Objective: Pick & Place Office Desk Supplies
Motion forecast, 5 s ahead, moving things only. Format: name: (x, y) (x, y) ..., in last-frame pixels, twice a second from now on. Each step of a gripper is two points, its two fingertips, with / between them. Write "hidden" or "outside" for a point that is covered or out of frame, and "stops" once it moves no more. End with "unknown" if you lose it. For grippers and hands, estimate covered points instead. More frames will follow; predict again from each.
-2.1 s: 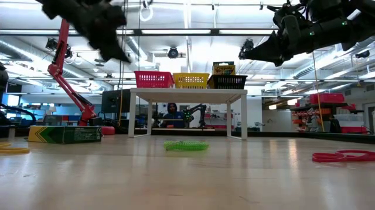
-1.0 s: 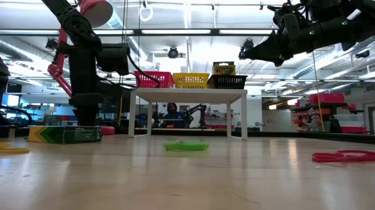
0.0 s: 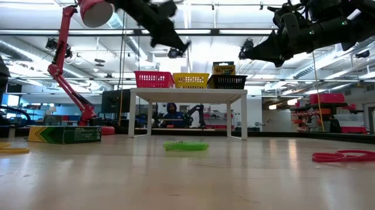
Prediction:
red rubber band: (346, 155) (346, 155) (346, 155) (346, 155) (346, 155) (346, 155) (346, 155) (347, 153) (300, 83) (212, 65) (218, 87)
robot's left gripper: (182, 48)/(183, 47) (192, 79)/(193, 78) (185, 64)/(188, 63) (179, 41)/(179, 40) (150, 49)/(149, 48) (146, 55)/(146, 55) (146, 56)/(146, 55) (146, 56)/(146, 56) (146, 54)/(146, 54) (169, 61)/(169, 58) (203, 69)/(207, 58)
robot's right gripper: (244, 55)/(244, 55) (244, 55)/(245, 56) (245, 56)/(245, 56) (245, 56)/(245, 56) (245, 63)/(245, 64) (293, 94)/(292, 95) (356, 142)/(344, 142) (347, 150)/(346, 150) (286, 78)/(286, 79) (218, 59)/(218, 59) (209, 62)/(209, 62)

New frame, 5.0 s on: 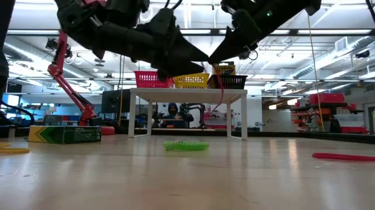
red rubber band: (218, 87) (197, 67) (175, 46) (159, 35) (161, 59) (165, 71) hidden hidden hidden hidden hidden
robot's left gripper: (203, 69)/(207, 58) (206, 64)/(206, 64) (186, 42)/(186, 42) (161, 15)/(161, 15) (162, 47)/(162, 47) (163, 62)/(165, 61) (155, 56)/(159, 54) (163, 46)/(165, 44) (155, 37)/(155, 37) (134, 66)/(133, 66) (137, 63)/(137, 63)
robot's right gripper: (209, 62)/(209, 62) (206, 59)/(206, 59) (207, 43)/(210, 44) (206, 41)/(206, 41) (206, 41)/(206, 41) (207, 44)/(208, 44) (208, 44)/(208, 44) (201, 43)/(201, 43) (200, 42)/(200, 43) (207, 63)/(206, 65) (209, 121)/(201, 122)

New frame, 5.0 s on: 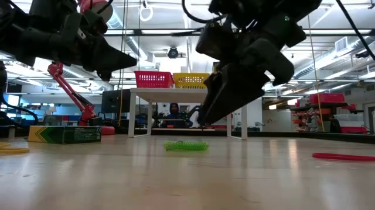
green spiral band: (186, 146) (186, 140) (175, 135) (174, 44) (187, 68) hidden hidden hidden hidden hidden hidden
robot's left gripper: (137, 63)/(137, 63) (137, 62)/(137, 62) (137, 62)/(137, 62) (137, 62)/(137, 62) (137, 64)/(137, 63) (138, 61)/(138, 61) (138, 61)/(138, 61) (140, 64)/(140, 64) (133, 64)/(133, 64) (30, 111)/(24, 107) (4, 138)/outside
robot's right gripper: (209, 121)/(201, 122) (199, 149)/(192, 145) (193, 145)/(191, 144) (188, 52)/(188, 52) (195, 66)/(196, 66) (194, 71)/(198, 70) (203, 47)/(203, 47) (210, 48)/(210, 48) (216, 50)/(216, 50) (217, 53)/(217, 54) (216, 53)/(217, 54)

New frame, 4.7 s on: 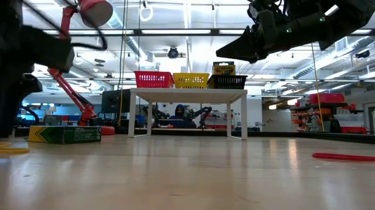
yellow rubber band: (9, 149) (9, 149) (60, 114) (111, 78) (162, 43) (157, 71) hidden hidden hidden hidden hidden
yellow and green crayon box: (64, 135) (64, 135) (64, 135) (64, 135) (64, 135) (64, 135) (64, 135) (64, 135) (64, 135) (67, 135) (74, 135)
robot's left gripper: (4, 135)/outside (5, 141)/outside outside (70, 73)/(69, 73) (154, 42)/(154, 42) (158, 65)/(158, 65) (155, 67)/(159, 67) (126, 49)/(128, 46) (69, 103)/(72, 102) (52, 121)/(60, 119) (60, 131)/(63, 128)

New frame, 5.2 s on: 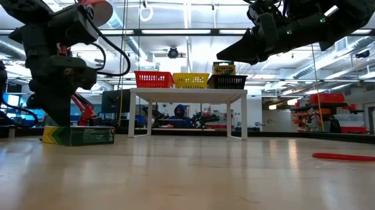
yellow and green crayon box: (79, 136) (80, 136) (82, 136) (83, 136) (85, 137) (86, 138) (87, 138) (87, 138) (88, 138) (102, 133) (120, 125)
robot's left gripper: (64, 129)/(65, 128) (102, 96)/(102, 96) (80, 125)/(86, 117) (70, 132)/(73, 128) (79, 127)/(79, 127) (93, 112)/(93, 110) (59, 128)/(60, 126) (67, 140)/(68, 136) (66, 144)/(67, 140) (69, 140)/(69, 140) (106, 109)/(106, 109)

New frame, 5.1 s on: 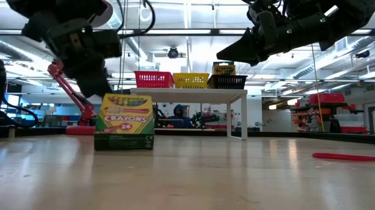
yellow and green crayon box: (125, 122) (130, 116) (134, 113) (134, 113) (134, 111) (135, 110) (153, 74) (220, 30) (230, 56) (228, 65) (229, 72)
robot's left gripper: (113, 101)/(113, 101) (122, 84)/(122, 84) (128, 72)/(128, 72) (128, 72)/(128, 72) (131, 73)/(130, 72) (129, 58)/(125, 47) (124, 57)/(119, 47) (117, 67)/(111, 55) stops
robot's right gripper: (217, 56)/(217, 56) (208, 58)/(207, 61) (178, 46)/(180, 64) (143, 71)/(150, 82) (139, 83)/(144, 89) (141, 85)/(144, 90) (152, 55)/(153, 60) (222, 15)/(221, 17) (233, 44)/(231, 45) (231, 57)/(229, 58) (232, 58)/(229, 58)

